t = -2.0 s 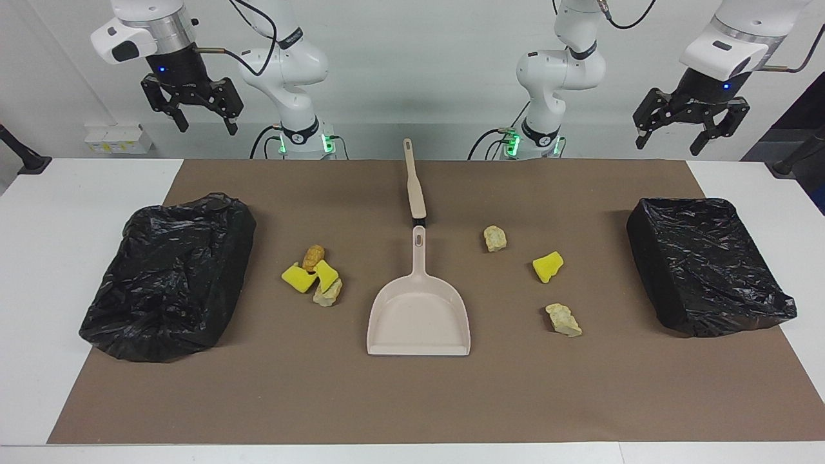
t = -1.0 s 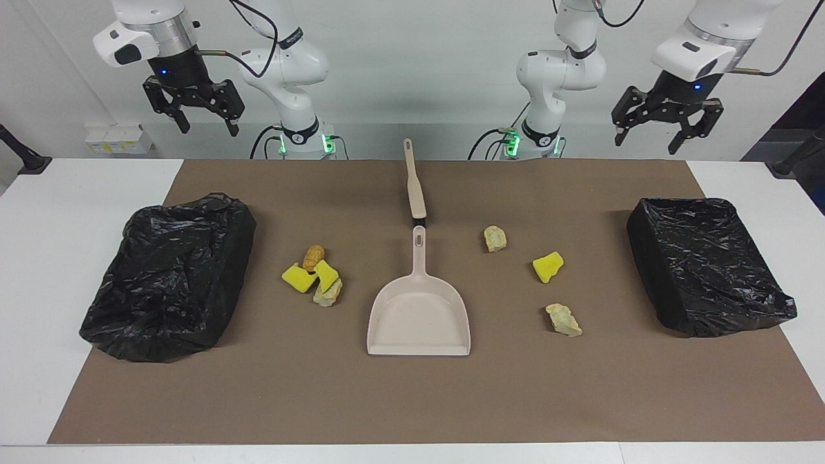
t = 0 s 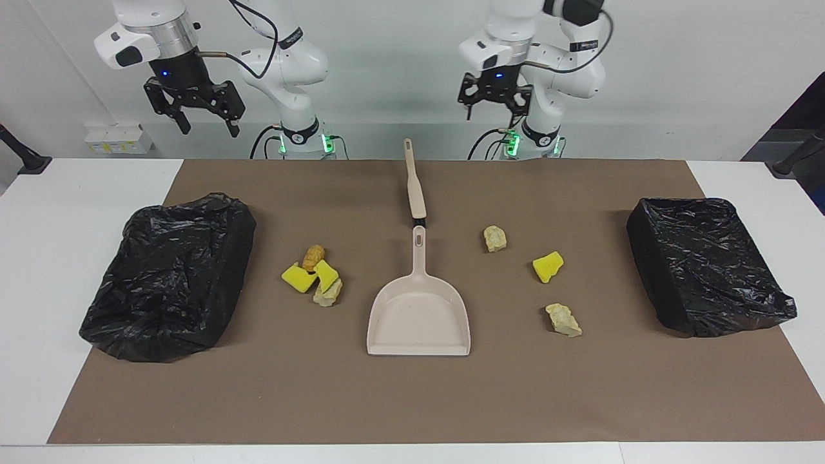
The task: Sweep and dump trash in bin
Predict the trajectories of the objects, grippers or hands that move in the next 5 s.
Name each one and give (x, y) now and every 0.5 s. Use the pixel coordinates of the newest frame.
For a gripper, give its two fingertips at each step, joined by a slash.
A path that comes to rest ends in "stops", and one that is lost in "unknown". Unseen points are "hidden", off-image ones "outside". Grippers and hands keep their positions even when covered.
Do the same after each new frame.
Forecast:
beige dustpan: (419, 307) (419, 307) (419, 307) (419, 307) (419, 307) (419, 307) (419, 307) (419, 307) (431, 303) (429, 288) (419, 265)
beige hand brush: (415, 184) (415, 184) (415, 184) (415, 184) (415, 184) (417, 184) (454, 192) (504, 217) (542, 251) (569, 279) (583, 292)
robot's left gripper: (471, 118)/(510, 126) (428, 129)/(462, 135) (401, 160)/(432, 164) (397, 159)/(426, 162) (401, 162)/(417, 164) (413, 160)/(422, 161) (454, 160)/(463, 160) (502, 182)/(512, 183) (553, 220)/(564, 222) (578, 243)/(589, 246) (595, 260)/(606, 264)
robot's right gripper: (189, 132)/(234, 135) (198, 137)/(243, 139) (240, 184)/(285, 185) (308, 213)/(349, 213) (363, 241)/(402, 242) (394, 250)/(431, 251) (398, 257)/(433, 258) (410, 255)/(431, 255) (414, 253)/(426, 252) (383, 244)/(393, 237) (368, 239)/(374, 230)

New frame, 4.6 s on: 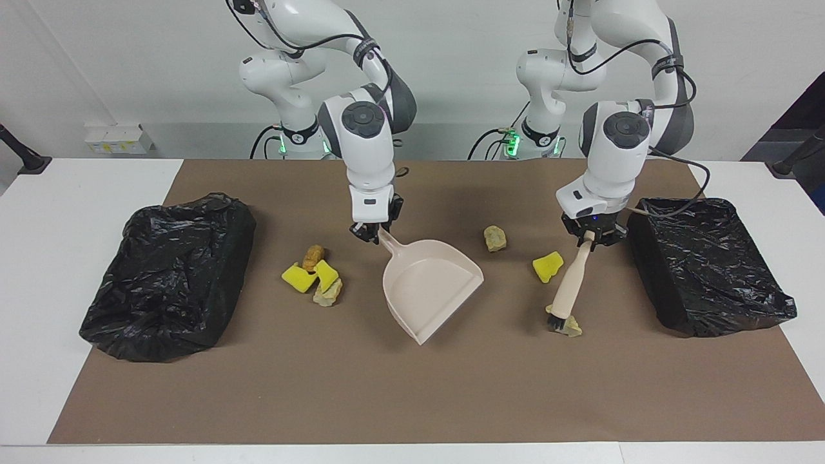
beige dustpan: (425, 282) (418, 261) stops
beige hand brush: (571, 282) (585, 294) (579, 294) (549, 280) (523, 252) (537, 247) (570, 251) (542, 245) (513, 235) (507, 232) (507, 232)
tan lumpy scrap: (495, 238) (495, 238) (495, 238) (495, 238) (495, 238) (495, 238) (495, 238) (493, 238) (483, 235) stops
yellow sponge piece: (548, 267) (548, 267) (548, 267) (547, 266) (543, 263) (545, 263) (555, 264) (530, 252) (503, 243) stops
pale crumpled scrap: (563, 320) (563, 320) (563, 320) (535, 309) (500, 291) stops
robot's left gripper: (581, 245)/(592, 249) (597, 261)/(608, 265) (592, 259)/(602, 264) (555, 246)/(564, 252) (546, 218)/(555, 224) (559, 213)/(569, 215) (556, 216)/(565, 215) (527, 210)/(536, 209) (495, 198)/(504, 197) stops
robot's right gripper: (376, 242)/(385, 235) (366, 237)/(372, 228) (363, 230)/(369, 221) stops

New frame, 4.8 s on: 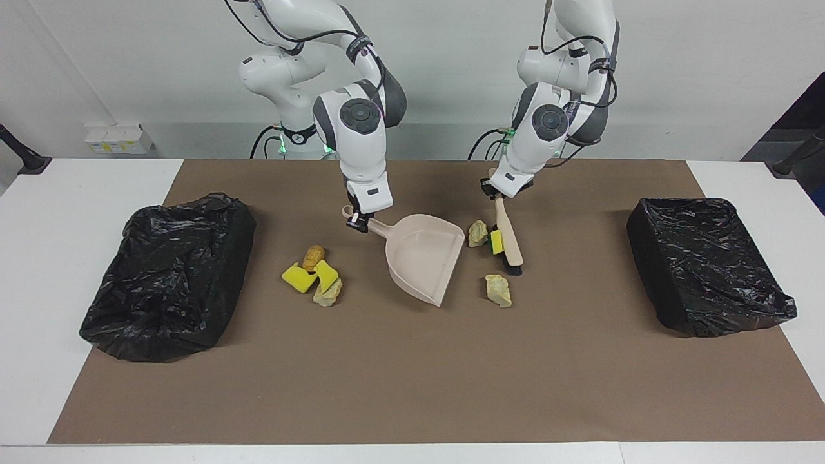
beige hand brush: (507, 232) (507, 232) (507, 232) (507, 232) (507, 232) (489, 228) (453, 223) (457, 235) (510, 267) (526, 279) (490, 261)
tan lumpy scrap: (478, 233) (478, 233) (478, 233) (473, 229) (466, 224) (462, 224) (452, 228) (444, 230) stops
yellow sponge piece: (498, 241) (498, 241) (498, 241) (487, 241) (480, 243) (471, 245) (439, 238) (419, 231) stops
pale crumpled scrap: (499, 290) (499, 290) (499, 290) (499, 290) (499, 290) (499, 290) (499, 290) (499, 290) (499, 290) (499, 290) (467, 270)
robot's left gripper: (491, 198)/(500, 198) (491, 198)/(500, 198) (491, 199)/(500, 198) (491, 199)/(500, 198) (491, 199)/(500, 198) (466, 190)/(475, 190) (429, 182)/(438, 183) (456, 205)/(466, 206) (526, 238)/(536, 240) (513, 235)/(523, 237) (466, 209)/(474, 213)

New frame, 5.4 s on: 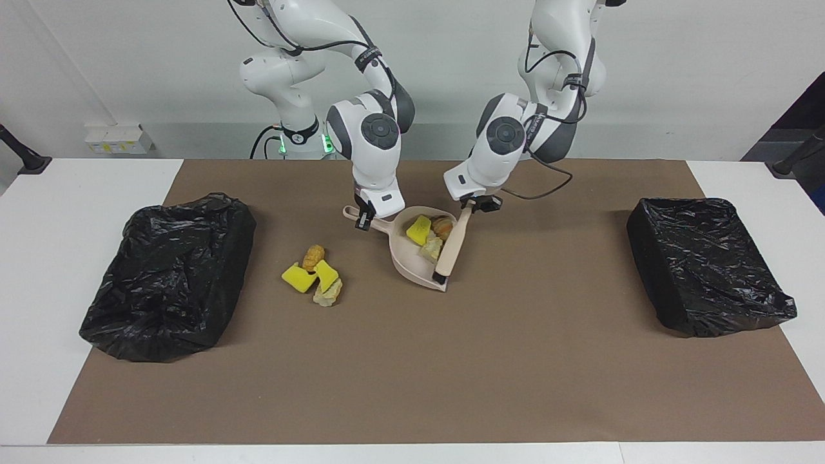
beige dustpan: (415, 245) (415, 245) (415, 245) (415, 245) (413, 246) (396, 246) (343, 240) (248, 237) (173, 246) (117, 249) (101, 233)
beige hand brush: (454, 242) (461, 240) (469, 235) (471, 226) (462, 212) (458, 204) (441, 189) (432, 181) stops
tan lumpy scrap: (442, 228) (440, 227) (440, 227) (440, 227) (437, 229) (424, 231) (378, 226) (292, 224) (237, 240) (205, 255) (209, 259)
yellow sponge piece: (419, 229) (416, 228) (416, 228) (416, 228) (415, 230) (400, 230) (352, 222) (264, 217) (203, 231) (166, 243) (169, 246)
pale crumpled scrap: (432, 249) (434, 251) (433, 251) (433, 251) (431, 254) (414, 255) (362, 250) (266, 249) (202, 260) (165, 272) (169, 279)
robot's left gripper: (455, 205)/(464, 208) (459, 204)/(469, 205) (469, 203)/(478, 204) (460, 194)/(469, 193) (453, 183)/(462, 182) (446, 175)/(454, 174) (432, 166)/(441, 165) (420, 155)/(428, 154) (420, 156)/(428, 155) (418, 159)/(431, 159) (415, 173)/(447, 176)
robot's right gripper: (365, 229)/(369, 219) (365, 229)/(369, 219) (365, 229)/(369, 219) (365, 229)/(369, 219) (365, 229)/(368, 219) (343, 227)/(348, 218) (297, 214)/(304, 204) (195, 205)/(205, 195) (73, 208)/(86, 198) (39, 224)/(46, 211) (9, 210)/(13, 195)

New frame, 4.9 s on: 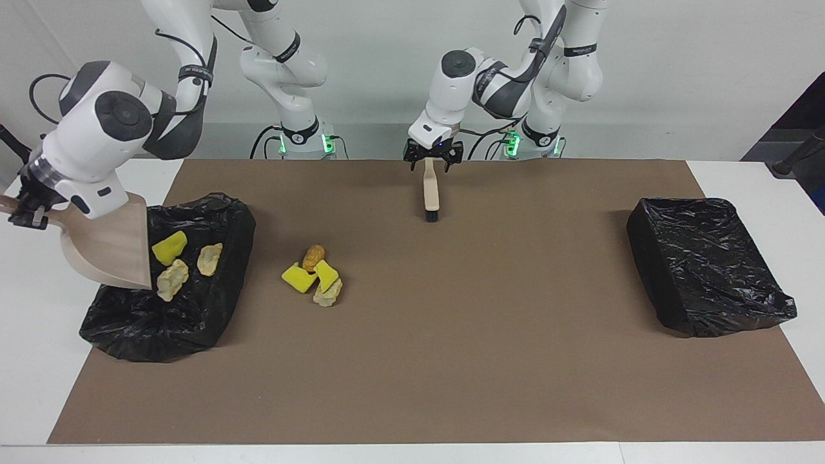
beige dustpan: (98, 238) (119, 217) (227, 254) (329, 270) (381, 282) (420, 292) (434, 301) stops
robot's left gripper: (412, 169)/(443, 171) (456, 181)/(492, 189) (552, 167)/(596, 180) (621, 152)/(670, 162) (630, 158)/(680, 167) (650, 158)/(700, 165) (656, 158)/(707, 163) (637, 149)/(687, 153) (635, 144)/(684, 148) (608, 147)/(657, 154) (511, 184)/(555, 192)
robot's right gripper: (15, 219)/(18, 204) (40, 184)/(49, 172) (150, 213)/(163, 203) (291, 216)/(304, 211) (390, 231)/(402, 229) (421, 244)/(433, 243) (417, 248)/(440, 246) (383, 239)/(421, 234) (378, 201)/(416, 198) (394, 158)/(426, 157) (411, 147)/(440, 146)

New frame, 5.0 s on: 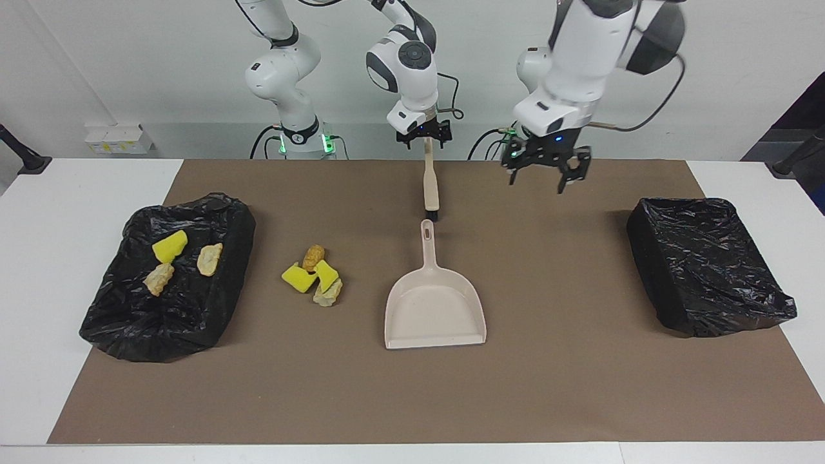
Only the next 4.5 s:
beige dustpan: (434, 300) (434, 300) (434, 300) (434, 300) (427, 302) (422, 304) (419, 293) (417, 286) (414, 266) (412, 256)
beige hand brush: (431, 179) (431, 179) hidden hidden (404, 182) (382, 192) (321, 227) (297, 254) (299, 261) (337, 254)
yellow sponge piece: (299, 277) (299, 277) (299, 277) (299, 277) (299, 277) (299, 277) (299, 277) (299, 277) (303, 277) (334, 275)
yellow sponge piece: (326, 275) (326, 275) (326, 275) (326, 275) (326, 275) (326, 275) (326, 275) (326, 275) (328, 275) (358, 274)
brown lumpy scrap: (313, 258) (313, 258) (313, 258) (313, 258) (313, 258) (313, 258) (313, 258) (313, 258) (316, 257) (338, 253)
pale crumpled scrap: (327, 293) (327, 293) (327, 293) (327, 293) (327, 293) (327, 293) (327, 293) (327, 293) (329, 293) (354, 292)
robot's left gripper: (516, 182)/(560, 190) (437, 217)/(475, 223) (412, 244)/(447, 247) (416, 251)/(440, 253) (423, 253)/(435, 254) (434, 249)/(446, 253) (452, 246)/(461, 253) (457, 239)/(463, 248) (448, 228)/(453, 236) (452, 223)/(457, 232)
robot's right gripper: (411, 147)/(440, 147) (413, 155)/(442, 154) (414, 153)/(435, 153) (418, 153)/(427, 153) (405, 151)/(413, 151) (366, 162)/(376, 163) (314, 196)/(325, 197) (278, 220)/(289, 220) (281, 216)/(292, 216) (324, 218)/(334, 216)

